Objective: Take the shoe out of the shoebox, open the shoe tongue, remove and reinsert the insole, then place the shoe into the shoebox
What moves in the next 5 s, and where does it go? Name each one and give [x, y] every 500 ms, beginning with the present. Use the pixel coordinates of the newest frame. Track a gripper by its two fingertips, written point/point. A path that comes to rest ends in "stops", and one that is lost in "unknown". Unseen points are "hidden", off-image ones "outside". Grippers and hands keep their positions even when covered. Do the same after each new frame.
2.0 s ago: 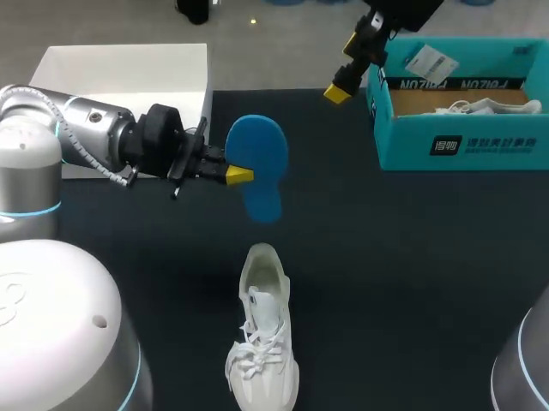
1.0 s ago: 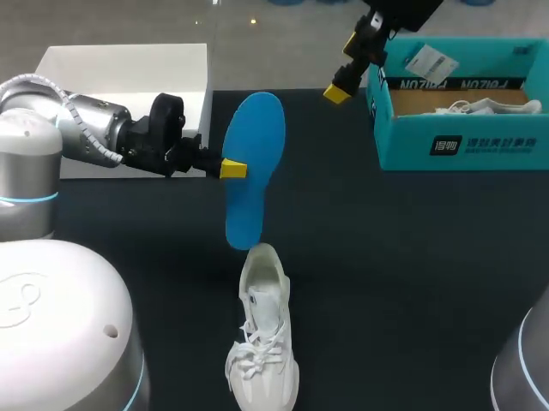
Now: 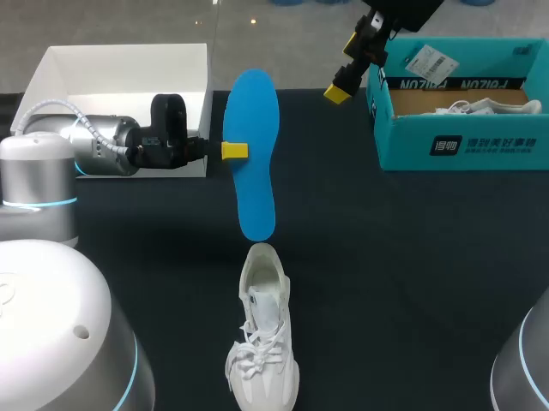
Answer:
blue and black insole: [252, 150] [254, 156] [253, 153] [256, 153] [256, 153] [251, 148] [246, 140] [242, 145] [243, 158] [245, 154] [245, 159]
robot's left gripper: [248, 150]/[247, 151] [249, 151]/[249, 150] [250, 148]/[250, 146] [251, 146]/[251, 145] [252, 146]/[252, 144] [251, 146]/[251, 144] [252, 140]/[252, 139] [234, 149]/[233, 150] [239, 168]/[238, 170] [239, 167]/[238, 169] [239, 171]/[238, 175]
robot's right gripper: [333, 98]/[348, 59] [333, 98]/[348, 59] [333, 98]/[348, 59] [333, 98]/[348, 59] [323, 105]/[341, 64] stops

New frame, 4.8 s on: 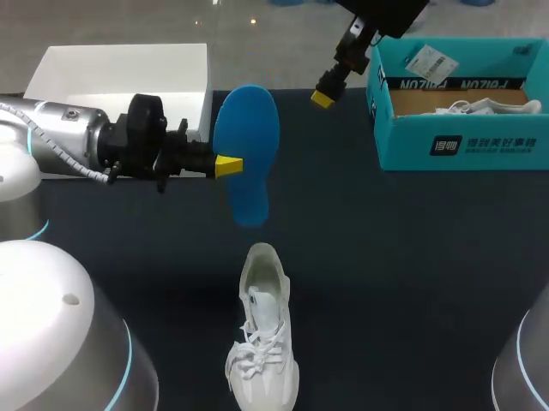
blue and black insole: [247, 149] [242, 174] [239, 195] [239, 202] [236, 216] [235, 229] [236, 225] [234, 213] [232, 200] [231, 193] [231, 193]
robot's left gripper: [243, 161]/[242, 164] [236, 189]/[235, 193] [236, 195]/[235, 199] [241, 202]/[240, 206] [235, 204]/[233, 207] [233, 220]/[232, 222] [236, 208]/[235, 211] [231, 205]/[230, 207] [226, 192]/[225, 193] stops
robot's right gripper: [321, 102]/[343, 60] [321, 102]/[343, 60] [321, 102]/[343, 60] [321, 102]/[343, 60] [321, 102]/[343, 60] [321, 102]/[343, 60] [321, 102]/[344, 60] [321, 102]/[344, 60] [321, 102]/[344, 60] [321, 102]/[344, 60] [306, 113]/[341, 86]

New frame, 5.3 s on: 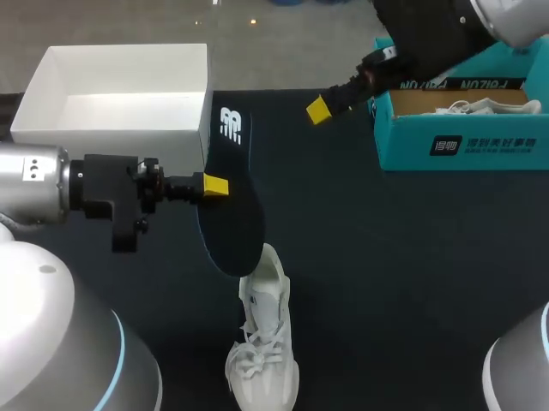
blue and black insole: [231, 193] [231, 193] [231, 193] [231, 193] [231, 193] [231, 193] [231, 193] [231, 193] [231, 190] [238, 179] [259, 170]
robot's left gripper: [227, 188]/[226, 190] [227, 189]/[226, 190] [227, 189]/[226, 190] [226, 189]/[226, 190] [226, 189]/[226, 190] [226, 189]/[226, 190] [226, 189]/[226, 190] [226, 189]/[226, 190] [226, 189]/[226, 190] [226, 189]/[222, 199] [203, 192]/[190, 219]
robot's right gripper: [313, 117]/[346, 104] [314, 120]/[335, 115] [307, 117]/[328, 115] [304, 106]/[323, 107] [293, 137]/[303, 144] [270, 164]/[275, 172] [243, 175]/[244, 183] [230, 179]/[231, 184] [233, 182]/[233, 183] [240, 171]/[240, 171] [267, 162]/[266, 162]

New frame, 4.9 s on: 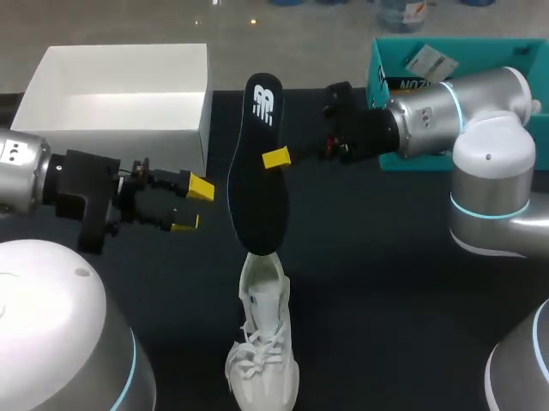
blue and black insole: [259, 170] [260, 171] [260, 171] [260, 171] [260, 171] [260, 171] [260, 171] [260, 171] [260, 171] [253, 175] [247, 194]
robot's left gripper: [211, 194]/[198, 220] [202, 194]/[189, 221] [205, 192]/[191, 220] [205, 192]/[191, 220] [198, 191]/[183, 221] [152, 202]/[126, 244] [124, 233]/[94, 281] stops
robot's right gripper: [263, 163]/[263, 163] [266, 165]/[266, 165] [265, 164]/[265, 164] [265, 164]/[265, 164] [265, 164]/[265, 164] [265, 164]/[265, 165] [265, 164]/[265, 165] [265, 165]/[265, 165] [265, 165]/[265, 165] [259, 168]/[259, 168] [251, 185]/[251, 185]

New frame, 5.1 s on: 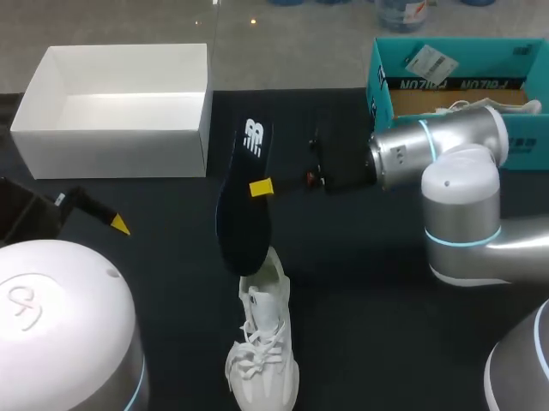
blue and black insole: [246, 199] [240, 216] [239, 220] [251, 202] [271, 204] [268, 213] [261, 224] [262, 210] [263, 209] [261, 222] [260, 241]
robot's right gripper: [251, 190]/[251, 190] [243, 212]/[243, 212] [242, 219]/[242, 219] [254, 193]/[254, 193] [277, 199]/[278, 199] [272, 207]/[272, 206] [264, 224]/[264, 224] [266, 203]/[267, 203] [268, 204]/[268, 203] [263, 219]/[263, 219] [265, 240]/[265, 240]

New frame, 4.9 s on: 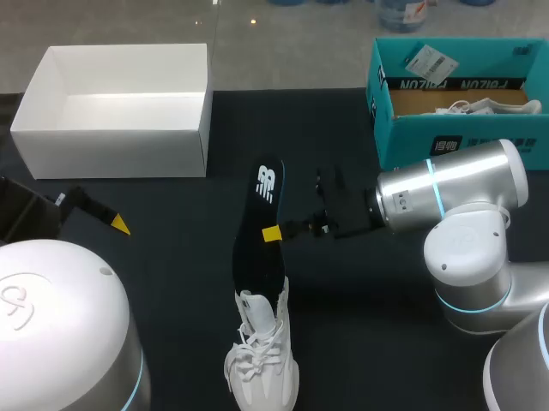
blue and black insole: [260, 238] [260, 256] [259, 276] [260, 286] [260, 285] [259, 283] [256, 298] [254, 304] [256, 299] [256, 304] [255, 317]
robot's right gripper: [264, 237]/[264, 237] [264, 254]/[265, 253] [263, 276]/[263, 276] [262, 287]/[262, 287] [255, 274]/[263, 272] [261, 262]/[262, 262] [255, 280]/[256, 280] [251, 288]/[251, 288] [250, 272]/[259, 270] [257, 270]/[258, 270] [255, 294]/[255, 294]

